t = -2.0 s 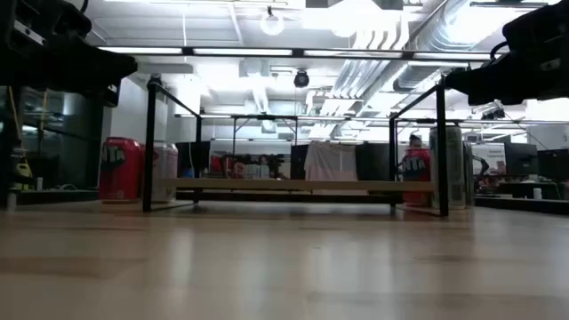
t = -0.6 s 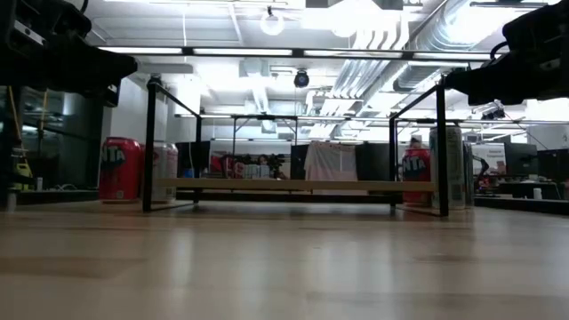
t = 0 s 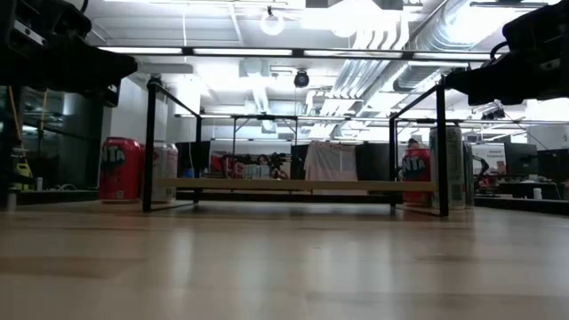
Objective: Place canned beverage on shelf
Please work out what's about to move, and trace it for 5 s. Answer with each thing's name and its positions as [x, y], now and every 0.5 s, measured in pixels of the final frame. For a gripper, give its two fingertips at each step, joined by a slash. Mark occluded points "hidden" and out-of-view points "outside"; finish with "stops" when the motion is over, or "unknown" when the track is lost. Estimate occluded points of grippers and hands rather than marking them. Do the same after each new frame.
robot's left gripper: [137, 68]/[137, 67] [137, 67]/[137, 67] [137, 68]/[137, 67] [137, 67]/[137, 67] [138, 54]/[138, 54] outside [171, 1]/outside [139, 68]/[165, 62] [108, 111]/[137, 112] [107, 139]/[138, 139] [102, 148]/[133, 148]

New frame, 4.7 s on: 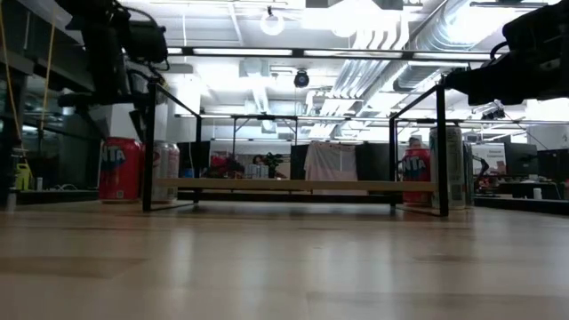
red Fanta can: [120, 170] [118, 170] [116, 170] [117, 170] [110, 158] [124, 102] [188, 74] [234, 76] [230, 114] [229, 143] [229, 144]
robot's left gripper: [109, 144]/[139, 143] [105, 147]/[136, 148] [103, 154]/[134, 156] [106, 158]/[134, 160] [100, 149]/[125, 150] [111, 97]/[133, 91] [181, 48]/[197, 38] [234, 70]/[244, 65] [237, 105]/[241, 101] [233, 133]/[240, 130] [235, 133]/[242, 130]

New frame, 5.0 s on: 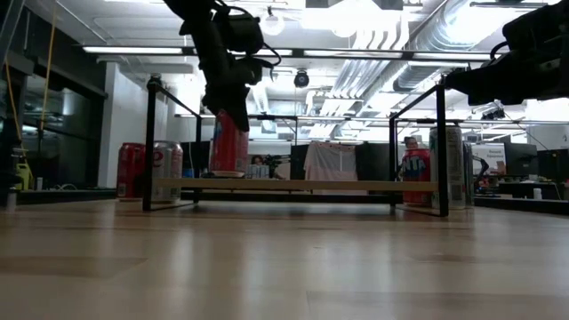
red Fanta can: [229, 144] [234, 145] [238, 146] [238, 147] [238, 147] [238, 147] [238, 147] [238, 147] [240, 147] stops
robot's left gripper: [235, 133]/[242, 130] [242, 136]/[251, 133] [241, 136]/[251, 133] [239, 137]/[252, 132] [249, 115]/[262, 108] [239, 106]/[261, 97] [228, 112]/[255, 105] [224, 121]/[253, 117] [225, 130]/[256, 125] [231, 129]/[250, 126] [231, 129]/[249, 127]

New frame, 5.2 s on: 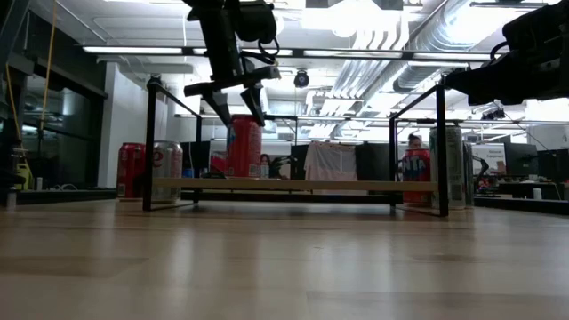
red Fanta can: [244, 147] [242, 147] [241, 147] [242, 147] [242, 147] [242, 147] [243, 147] [243, 147] [236, 133] [220, 123] [210, 115]
robot's left gripper: [232, 129]/[250, 127] [231, 129]/[249, 126] [230, 127]/[252, 123] [244, 108]/[262, 103] [244, 98]/[236, 95] [251, 117]/[241, 115] [252, 131]/[242, 129] [248, 134]/[247, 133] [218, 117]/[230, 114] [214, 104]/[229, 105] [197, 92]/[216, 94]

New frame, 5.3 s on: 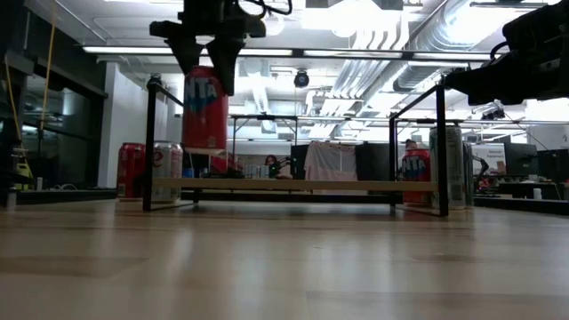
red Fanta can: [205, 110] [188, 123] [187, 132] [185, 136] stops
wooden shelf with black metal frame: [295, 164] [284, 164] [282, 164] stops
robot's left gripper: [196, 90]/[216, 92] [173, 105]/[196, 103] [176, 118]/[196, 118] [174, 120]/[197, 120] [174, 121]/[197, 120] [170, 122]/[200, 122] [171, 122]/[199, 121] [203, 93]/[227, 90] [196, 45]/[215, 36] outside outside
robot's right gripper: [443, 84]/[443, 84] [443, 84]/[443, 84] [443, 84]/[443, 84] [443, 84]/[443, 84] [443, 84]/[443, 84] [443, 84]/[443, 84] [443, 84]/[443, 84] [443, 84]/[443, 84] [443, 84]/[443, 84] [440, 73]/[440, 73] outside

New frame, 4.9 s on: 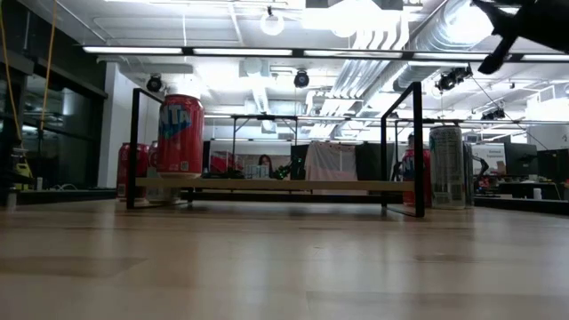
red Fanta can: [180, 136] [180, 136] [180, 136] [184, 136] [199, 136] [210, 136] [210, 136] [210, 136] [208, 136] [199, 136] [199, 136]
wooden shelf with black metal frame: [277, 164] [277, 164] [277, 164] [281, 164] [298, 164] [309, 164] stops
robot's right gripper: outside outside [370, 70]/[370, 70] [398, 95]/[398, 95] [422, 98]/[422, 98] [429, 88]/[429, 88] [291, 67]/[291, 67] [245, 130]/[245, 130] [233, 136]/[233, 136] [225, 127]/[225, 127] [288, 84]/[288, 84]

